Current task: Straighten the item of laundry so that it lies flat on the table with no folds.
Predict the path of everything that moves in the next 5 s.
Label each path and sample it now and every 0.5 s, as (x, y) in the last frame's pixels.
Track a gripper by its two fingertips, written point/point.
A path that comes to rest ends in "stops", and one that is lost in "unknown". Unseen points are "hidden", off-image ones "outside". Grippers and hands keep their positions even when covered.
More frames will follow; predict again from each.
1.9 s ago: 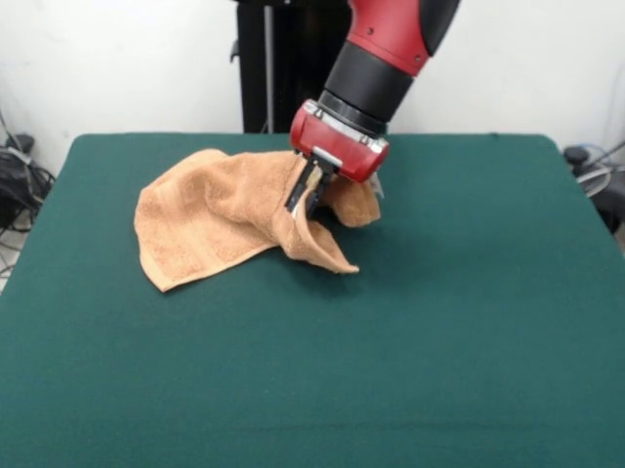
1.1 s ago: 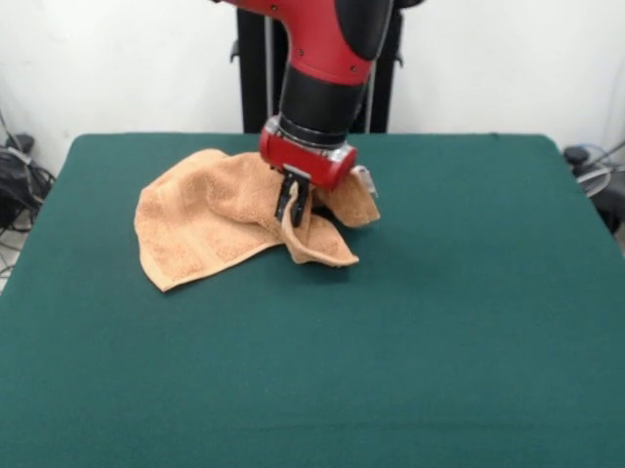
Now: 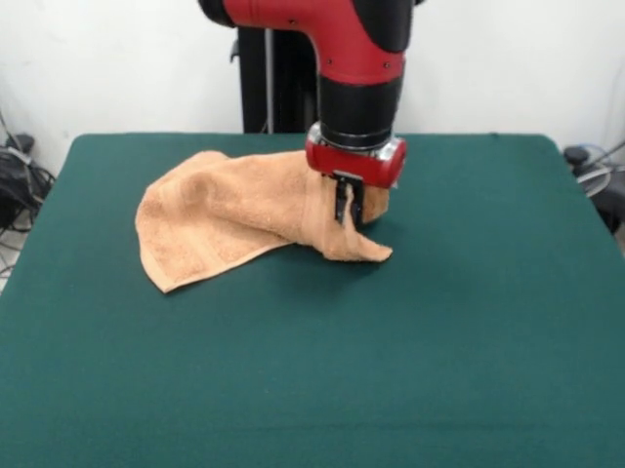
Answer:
orange towel: (256, 210) (301, 214) (354, 204) (376, 199) (378, 217) (380, 223) (381, 222) (379, 226) (377, 229) (377, 229) (380, 226)
gripper: (349, 224)/(349, 224) (392, 196)/(392, 196) (433, 155)/(433, 155) (443, 142)/(443, 142) (463, 166)/(463, 166) (474, 177)/(474, 177) (475, 175)/(475, 175) (472, 185)/(472, 185) (476, 195)/(476, 195) (475, 193)/(475, 193) (476, 184)/(476, 184)

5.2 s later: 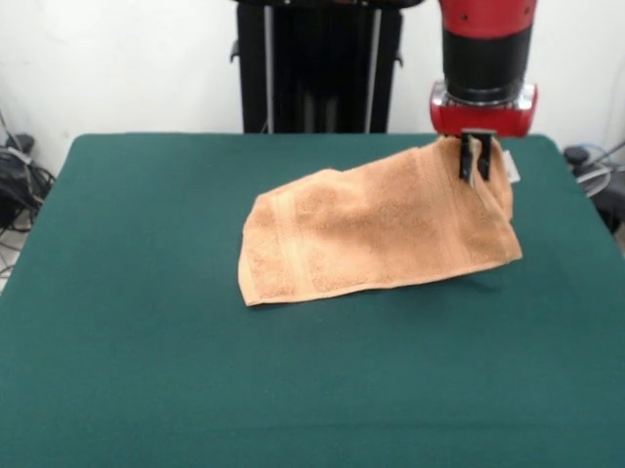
orange towel: (382, 224) (380, 228) (377, 231) (375, 233) (373, 235) (379, 239) (394, 242) (416, 242) (430, 249) (431, 256) (429, 258)
gripper: (478, 178)/(478, 178) (474, 188)/(474, 188) (474, 200)/(474, 200) (448, 220)/(448, 220) (443, 229)/(443, 229) (458, 234)/(458, 234) (499, 231)/(499, 231) (527, 213)/(527, 213) (543, 223)/(543, 223) (528, 245)/(528, 245) (499, 261)/(486, 258)

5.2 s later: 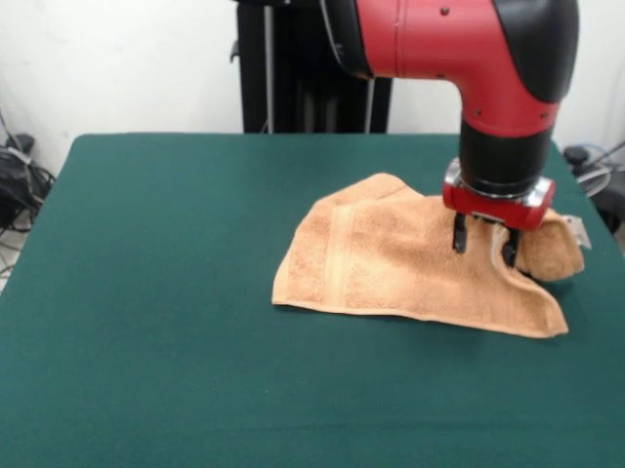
orange towel: (429, 258) (428, 258) (428, 258) (429, 258) (422, 259) (400, 259) (392, 261) stops
gripper: (501, 263)/(476, 256) (500, 262)/(464, 251) (503, 261)/(467, 250) (510, 260)/(473, 249) (487, 265)/(451, 254) (408, 264)/(375, 251) (363, 255)/(331, 242) (352, 240)/(318, 226) (370, 226)/(334, 212) (404, 232)/(368, 219) (403, 247)/(369, 234)

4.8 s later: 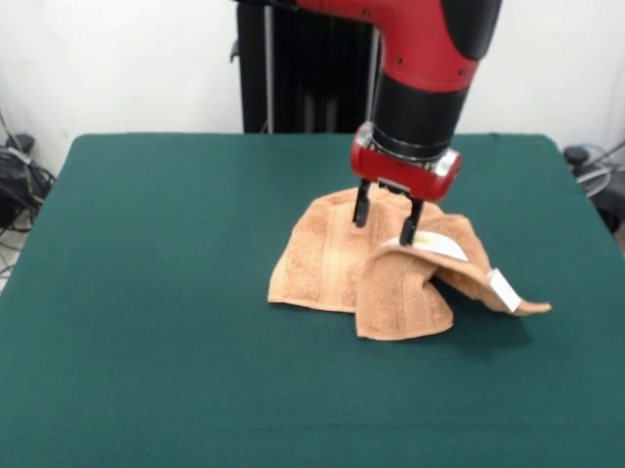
gripper: (401, 240)/(366, 227) (410, 255)/(376, 243) (419, 257)/(384, 246) (452, 231)/(413, 222) (436, 234)/(396, 223) (355, 276)/(320, 261) (333, 286)/(302, 270) (334, 283)/(302, 267) (338, 264)/(304, 247) (366, 264)/(330, 247) (383, 276)/(346, 260)

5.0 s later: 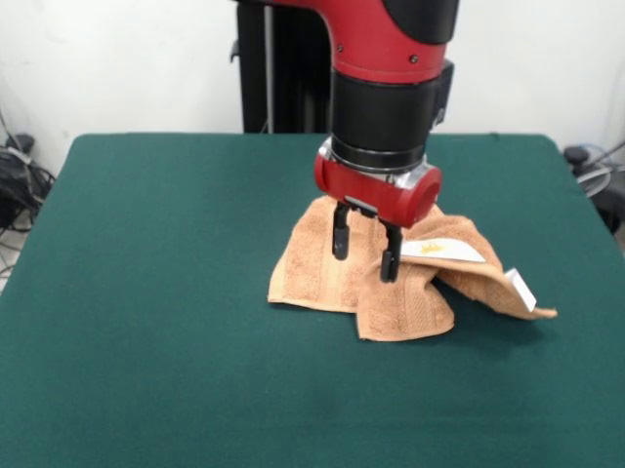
gripper: (383, 276)/(346, 260) (374, 288)/(340, 271) (358, 310)/(325, 293) (360, 317)/(329, 300) (369, 321)/(338, 303) (380, 322)/(347, 305) (387, 329)/(353, 312) (396, 349)/(361, 333) (399, 348)/(365, 332) (402, 326)/(370, 311) (401, 308)/(370, 293)

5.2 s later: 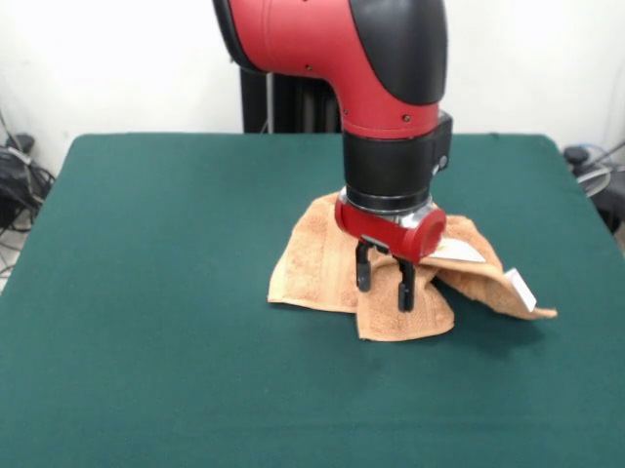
orange towel: (393, 261) (393, 261) (393, 261) (393, 261) (393, 261) (395, 260) (393, 256) (379, 255) (374, 256) (386, 257) (397, 258)
gripper: (402, 307)/(370, 293) (402, 307)/(370, 293) (431, 299)/(398, 286) (494, 277)/(458, 268) (538, 259)/(497, 255) (540, 257)/(499, 251) (518, 242)/(484, 228) (453, 238)/(428, 214) (415, 226)/(393, 200) (404, 209)/(383, 182) (407, 214)/(386, 185)

